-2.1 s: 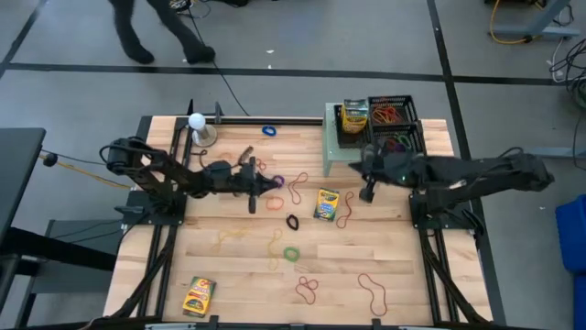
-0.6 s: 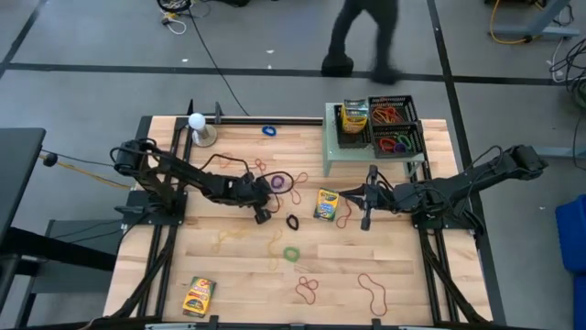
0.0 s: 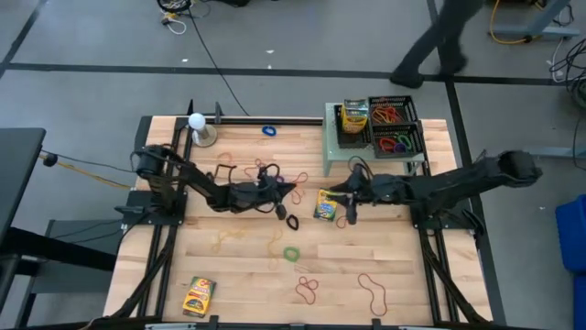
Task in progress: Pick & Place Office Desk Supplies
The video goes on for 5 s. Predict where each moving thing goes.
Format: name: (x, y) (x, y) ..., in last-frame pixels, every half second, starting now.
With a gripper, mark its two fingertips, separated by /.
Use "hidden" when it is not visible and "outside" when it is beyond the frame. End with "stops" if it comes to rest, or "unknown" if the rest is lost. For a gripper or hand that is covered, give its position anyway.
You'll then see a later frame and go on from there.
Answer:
orange rubber band: (296, 190) (304, 192) (305, 192) (307, 194) (344, 169) (377, 124) (382, 114) stops
robot's left gripper: (296, 185)/(296, 185) (304, 187)/(304, 187) (303, 187)/(304, 188) (293, 191)/(296, 199) (280, 189)/(281, 195) (282, 190)/(283, 196) (282, 191)/(283, 197) (282, 190)/(283, 195) stops
robot's right gripper: (327, 197)/(328, 190) (313, 196)/(315, 186) (304, 190)/(305, 188) (307, 190)/(307, 189) (342, 164)/(342, 164) (393, 106)/(393, 105) (396, 99)/(397, 99) (395, 101)/(408, 97) (396, 103)/(403, 101) (384, 120)/(384, 120) (350, 177)/(350, 177)

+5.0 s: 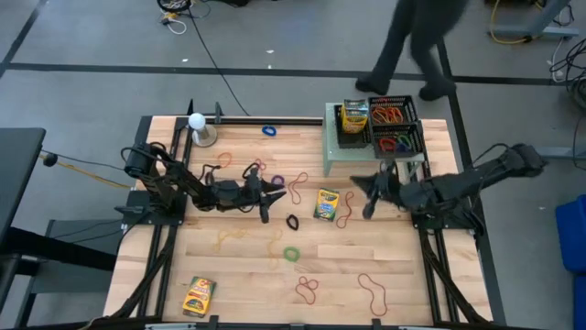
black hair tie: (292, 222) (292, 222) (292, 222) (292, 222) (292, 222) (293, 223) (299, 228) (304, 216) (307, 211) stops
robot's left gripper: (285, 187)/(286, 192) (282, 227)/(281, 232) (284, 224)/(282, 234) (287, 216)/(283, 226) (291, 222)/(287, 231) (288, 222)/(288, 223) (297, 229)/(296, 230) (301, 214)/(301, 214) (304, 212)/(304, 212) (304, 211)/(303, 212) (291, 200)/(290, 205)
robot's right gripper: (350, 177)/(350, 177) (344, 196)/(344, 195) (343, 198)/(344, 197) (343, 198)/(344, 197) (343, 198)/(344, 197) (343, 198)/(344, 197) (332, 211)/(333, 207) (319, 214)/(321, 205) (308, 217)/(309, 208) stops

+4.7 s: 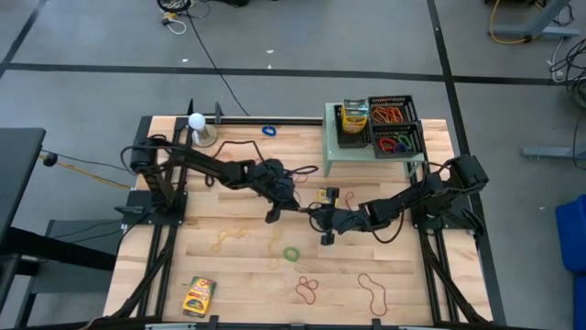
black hair tie: (306, 211) (307, 210) (350, 169) (385, 143) (388, 144) (388, 144) hidden (389, 144) stops
robot's left gripper: (299, 206)/(298, 209) (287, 193)/(287, 196) (279, 183)/(279, 184) (282, 180)/(282, 181) (282, 182)/(282, 183) (282, 183)/(283, 185) (283, 180)/(283, 181) (285, 174)/(285, 174) (293, 181)/(293, 181) (262, 165)/(264, 168) (258, 159)/(262, 165)
robot's right gripper: (308, 213)/(308, 211) (312, 209)/(312, 208) (355, 169)/(355, 168) (407, 136)/(408, 135) (391, 138)/(393, 136) (388, 137)/(396, 132) (372, 150)/(372, 149) (348, 195)/(349, 194) (340, 203)/(341, 202) stops

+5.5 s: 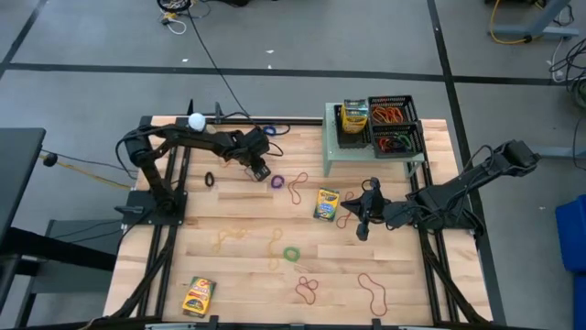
red rubber band: (255, 170) (270, 186) (285, 202) (294, 211) (296, 213) (298, 216) (297, 216) (298, 216) (307, 198) (378, 122) (392, 115)
robot's left gripper: (259, 163)/(261, 167) (261, 166)/(262, 166) (284, 198)/(284, 198) (293, 207)/(293, 208) (298, 213)/(298, 214) (300, 216)/(300, 216) (296, 208)/(296, 211) (284, 194)/(285, 199) (278, 184)/(278, 184) stops
robot's right gripper: (341, 204)/(341, 204) (341, 204)/(341, 204) (339, 204)/(339, 203) (316, 217)/(316, 210) (299, 221)/(300, 213) (298, 220)/(299, 216) (299, 216)/(299, 215) (299, 215)/(299, 215) (310, 195)/(310, 195) (380, 113)/(381, 113) (411, 84)/(411, 83)

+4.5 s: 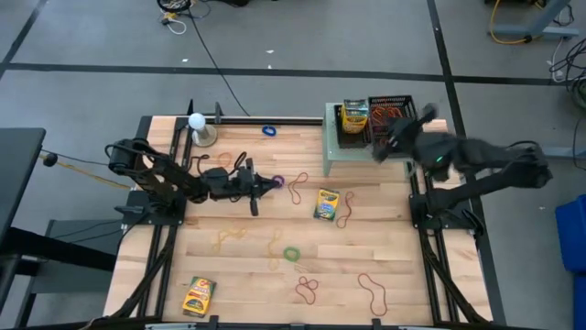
red rubber band: (378, 122) (392, 115) (386, 115) (383, 114) (384, 114) (387, 115) (387, 114) (387, 114) hidden (388, 114) (388, 114)
robot's left gripper: (279, 183)/(279, 184) (280, 185)/(280, 186) (280, 185)/(280, 186) (280, 185)/(280, 186) (280, 185)/(280, 186) (279, 183)/(279, 184) (279, 183)/(279, 184) (279, 183)/(279, 184) (279, 182)/(279, 183) (282, 181)/(282, 182) (277, 202)/(277, 203)
robot's right gripper: (380, 113)/(381, 113) (411, 84)/(411, 83) (396, 88)/(397, 88) (391, 97)/(398, 94) (389, 109)/(403, 104) (378, 104)/(394, 99) (378, 110)/(396, 102) (380, 104)/(401, 89) (380, 135)/(395, 119) (356, 199)/(360, 189) (334, 220)/(334, 219)

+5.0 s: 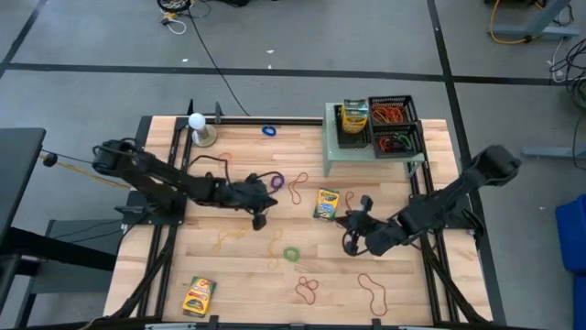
yellow rubber band: (229, 238) (229, 238) (229, 238) (230, 238) (248, 221) (271, 200) (283, 198) (290, 200) (290, 202) (299, 202) (340, 171)
robot's left gripper: (277, 202)/(277, 203) (237, 231)/(239, 236) (231, 229)/(234, 237) (240, 226)/(240, 226) (263, 211)/(263, 211) (272, 195)/(272, 195) (284, 195)/(284, 195) (290, 200)/(290, 200) (289, 201)/(289, 203) (258, 180)/(259, 186) (253, 174)/(255, 180)
robot's right gripper: (334, 220)/(334, 219) (333, 224)/(333, 222) (331, 219)/(331, 218) (330, 219)/(330, 218) (329, 217)/(329, 216) (323, 210)/(324, 207) (309, 212)/(313, 202) (288, 211)/(293, 201) (283, 205)/(283, 205) (290, 210)/(290, 209) (335, 175)/(335, 175)

